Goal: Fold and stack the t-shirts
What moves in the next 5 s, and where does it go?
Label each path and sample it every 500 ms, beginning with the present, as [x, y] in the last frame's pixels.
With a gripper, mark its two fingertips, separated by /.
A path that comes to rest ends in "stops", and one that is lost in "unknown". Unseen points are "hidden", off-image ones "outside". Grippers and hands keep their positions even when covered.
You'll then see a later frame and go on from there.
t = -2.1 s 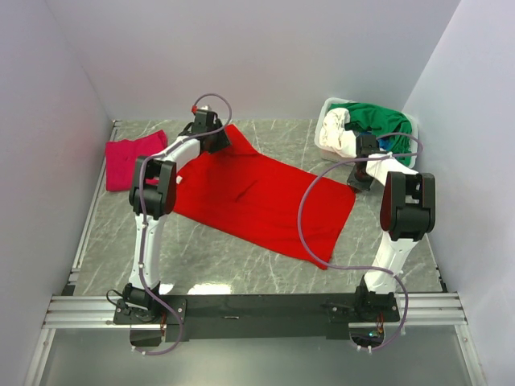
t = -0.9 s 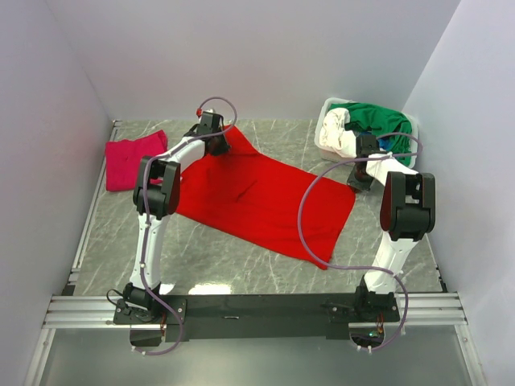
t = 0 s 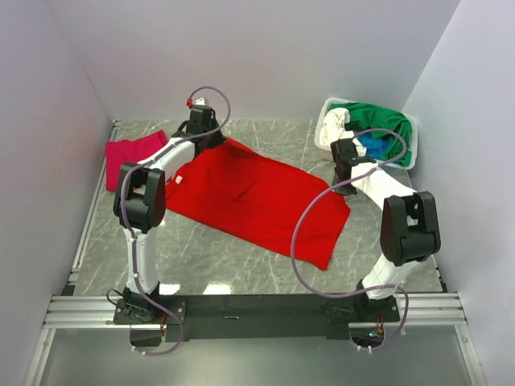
red t-shirt: [257, 199] [255, 199] [253, 203] [250, 207] stops
robot's left gripper: [225, 140]/[225, 140] [217, 159]/[217, 159] [206, 174]/[206, 174] [194, 179]/[194, 179] [190, 194]/[190, 194] [177, 196]/[194, 189] [178, 190]/[196, 181] [181, 182]/[193, 177] [181, 181]/[190, 177] [183, 180]/[183, 180] [175, 178]/[175, 178]
robot's right gripper: [343, 193]/[343, 193] [332, 203]/[332, 203] [335, 217]/[335, 217] [336, 224]/[336, 224] [333, 231]/[333, 231] [322, 229]/[337, 228] [307, 219]/[321, 219] [304, 212]/[317, 212] [303, 213]/[316, 213] [305, 217]/[317, 217] [304, 217]/[317, 217]

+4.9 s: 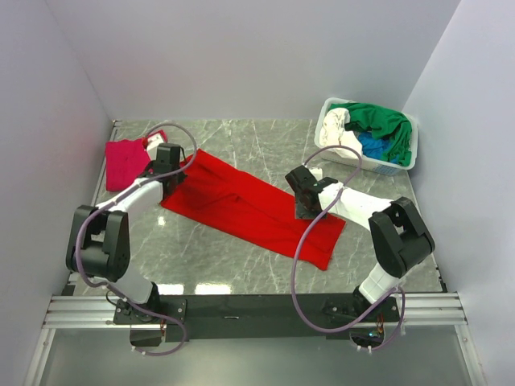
robot's left gripper: [176, 176]/[176, 176] [173, 191]/[173, 191] [169, 197]/[174, 194] [189, 201]/[195, 198] [196, 207]/[201, 205] [192, 206]/[200, 203] [195, 206]/[198, 205] [201, 202]/[201, 202] [207, 202]/[207, 202] [198, 208]/[210, 204] [199, 205]/[208, 202]

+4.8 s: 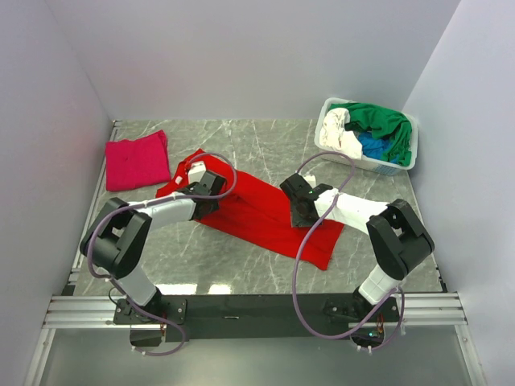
robot's left gripper: [199, 207]/[209, 204] [200, 203]/[206, 201] [203, 202]/[203, 202] [207, 212]/[207, 212] [204, 219]/[215, 218] [189, 170]/[210, 163] [191, 163]/[206, 157] [190, 157]/[204, 151] [189, 153]/[202, 147] [158, 173]/[179, 160] [144, 201]/[158, 191]
robot's right gripper: [299, 225]/[311, 224] [300, 224]/[312, 224] [300, 224]/[312, 224] [301, 225]/[312, 224] [301, 225]/[313, 224] [303, 222]/[315, 221] [305, 224]/[318, 224] [313, 231]/[325, 231] [315, 224]/[327, 225] [311, 224]/[324, 224] [308, 233]/[320, 232]

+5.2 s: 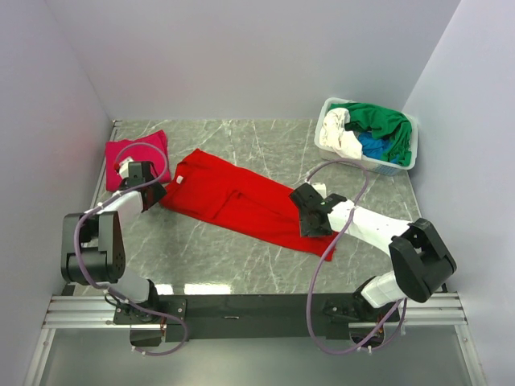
robot's left gripper: [148, 203]/[160, 194] [157, 203]/[161, 199] [157, 202]/[159, 200] [156, 201]/[158, 201] [159, 200]/[159, 200] [159, 200]/[159, 200] [152, 201]/[152, 201] [151, 197]/[151, 197] [136, 200]/[141, 195] [154, 186]/[167, 177] [194, 200]/[207, 193]
robot's right gripper: [308, 234]/[320, 233] [308, 233]/[320, 233] [313, 241]/[326, 242] [318, 254]/[331, 255] [323, 256]/[324, 256] [324, 256]/[324, 256] [326, 258]/[326, 258] [324, 259]/[324, 259] [326, 261]/[326, 261] [313, 251]/[331, 252] [305, 221]/[323, 223]

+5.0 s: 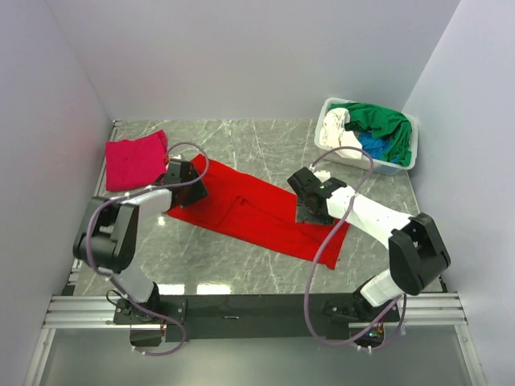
red t-shirt: [257, 211] [263, 208] [258, 205] [253, 202] [250, 201] [249, 201] [250, 200] [248, 197] stops
robot's left gripper: [194, 200]/[207, 193] [208, 183]/[220, 178] [211, 169]/[225, 164] [219, 155]/[232, 151] [224, 138]/[239, 134] [217, 145]/[233, 139] [217, 169]/[233, 164] [219, 161]/[235, 157] [202, 161]/[222, 154] [212, 234]/[232, 228] [204, 248]/[224, 241]
robot's right gripper: [305, 221]/[323, 223] [307, 233]/[323, 233] [295, 238]/[311, 238] [268, 247]/[284, 244] [253, 247]/[269, 243] [272, 249]/[289, 245] [273, 256]/[289, 253] [263, 258]/[279, 255] [265, 254]/[283, 251] [277, 263]/[294, 262] [282, 266]/[290, 265]

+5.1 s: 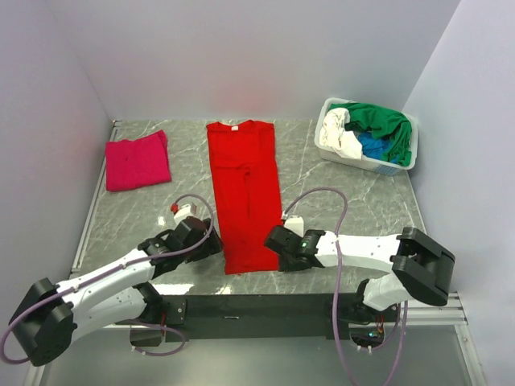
red t-shirt: [248, 196] [248, 196] [248, 196] [248, 196] [248, 199] [253, 214] [253, 213] [252, 200] [251, 193] [251, 190] [252, 187]
robot's left gripper: [202, 251]/[222, 244] [205, 262]/[222, 255] [215, 270]/[229, 265] [223, 269]/[231, 266] [227, 271]/[227, 271] [230, 292]/[230, 292] [239, 282]/[239, 282] [235, 234]/[235, 234] [226, 209]/[226, 209] [225, 200]/[225, 200] [226, 198]/[226, 198]
robot's right gripper: [282, 266]/[288, 266] [279, 267]/[279, 267] [279, 267]/[279, 267] [280, 267]/[280, 267] [282, 270]/[282, 270] [290, 292]/[290, 292] [283, 270]/[283, 270] [283, 235]/[283, 235] [280, 206]/[280, 206] [276, 196]/[276, 196] [277, 195]/[277, 195]

